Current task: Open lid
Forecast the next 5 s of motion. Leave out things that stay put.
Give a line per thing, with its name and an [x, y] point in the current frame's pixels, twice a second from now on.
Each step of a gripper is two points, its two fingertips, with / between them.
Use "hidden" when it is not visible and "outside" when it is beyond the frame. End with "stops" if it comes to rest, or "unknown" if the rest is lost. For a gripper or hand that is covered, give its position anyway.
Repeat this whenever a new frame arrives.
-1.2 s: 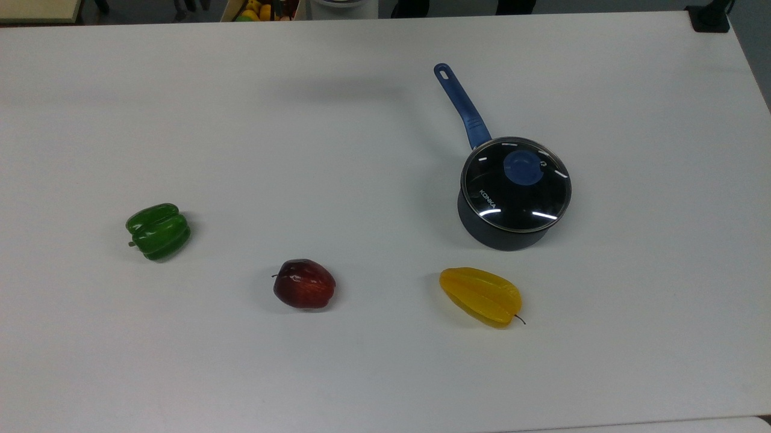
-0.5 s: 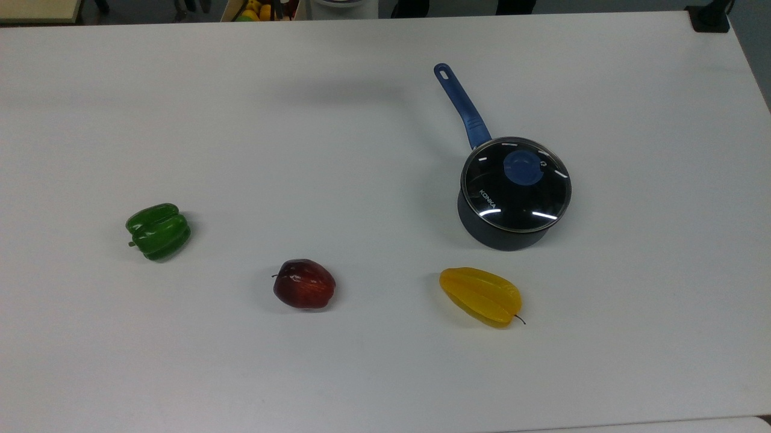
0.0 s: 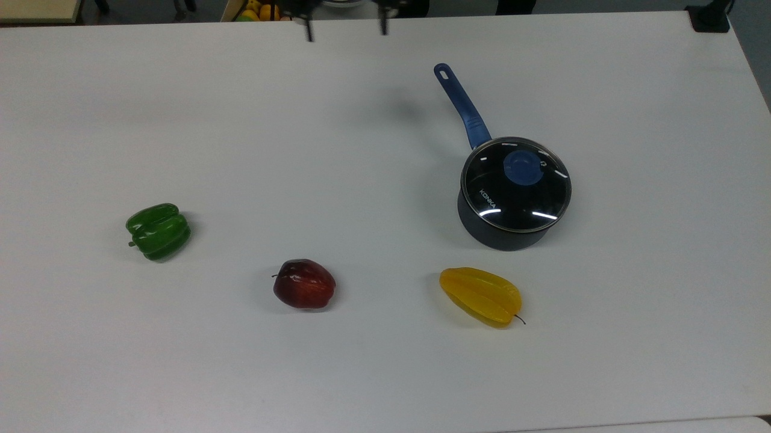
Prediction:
gripper: [310, 38]/[378, 32] [428, 77]/[488, 60] [465, 137]/[522, 120] [494, 151]/[550, 139] [484, 164]/[538, 154] [488, 169]/[542, 159] [493, 169]/[548, 159] [493, 173]/[545, 164] [504, 171]/[551, 163] [503, 172]/[547, 165] [507, 173]/[542, 168]

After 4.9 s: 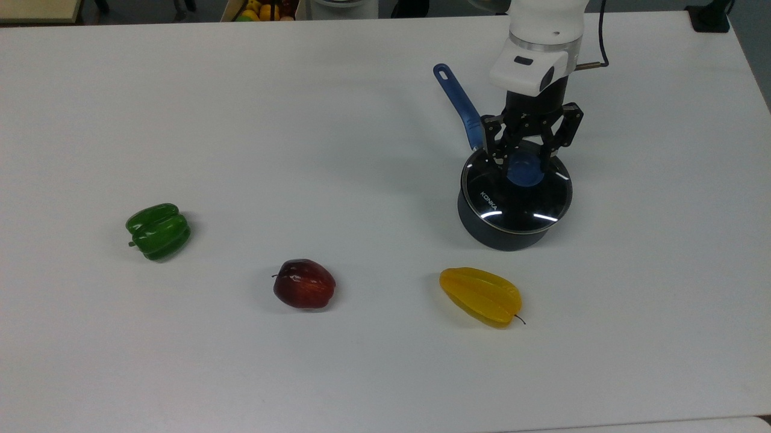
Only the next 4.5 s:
glass lid with blue knob: [517, 186] [519, 184] [495, 171] [389, 167] [299, 181] [297, 202] [296, 208] stops
gripper: [507, 173]/[542, 168] [507, 171]/[543, 166] [496, 153]/[533, 150] [371, 148]/[410, 154] [281, 163]/[315, 171] [278, 186]/[311, 192] [272, 189]/[319, 198] [258, 176]/[313, 189] [272, 91]/[335, 103] [261, 1]/[327, 8]

